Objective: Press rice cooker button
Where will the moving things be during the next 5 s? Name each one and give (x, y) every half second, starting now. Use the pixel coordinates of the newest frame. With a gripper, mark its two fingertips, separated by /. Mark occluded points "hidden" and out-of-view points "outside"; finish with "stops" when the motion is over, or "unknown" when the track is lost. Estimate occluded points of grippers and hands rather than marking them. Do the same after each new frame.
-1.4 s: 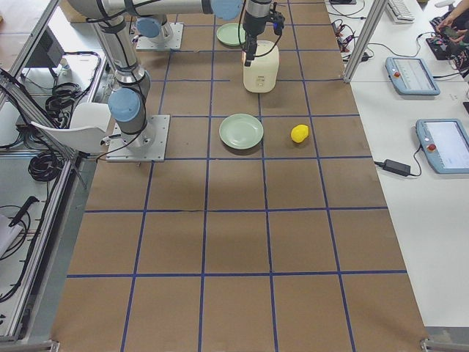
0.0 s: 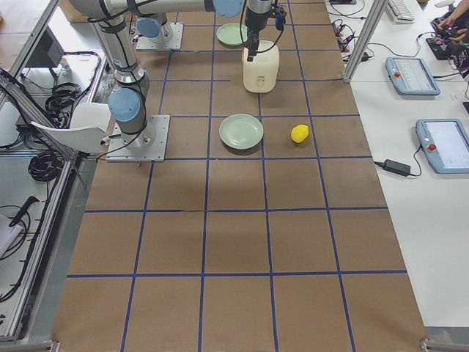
black robot gripper: (248, 62)/(251, 62) (255, 57)/(257, 57) (261, 52)/(263, 52) (264, 51)/(265, 51) (263, 54)/(264, 54) (262, 57)/(263, 57) (262, 58)/(263, 58) (261, 59)/(263, 59) (261, 60)/(263, 60) (261, 59)/(263, 59) (263, 53)/(264, 53)

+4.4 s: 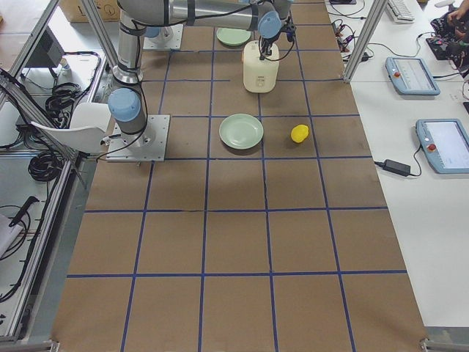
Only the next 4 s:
cream rice cooker lid: (261, 53) (262, 48) (262, 43) (263, 38) (262, 30) (262, 25) stops
black robot gripper: (261, 60)/(263, 60) (262, 54)/(264, 54) (264, 48)/(265, 48) (265, 41)/(267, 41) (268, 41)/(270, 41) (270, 45)/(272, 45) (267, 55)/(270, 55) (257, 67)/(259, 67) (256, 67)/(259, 67)

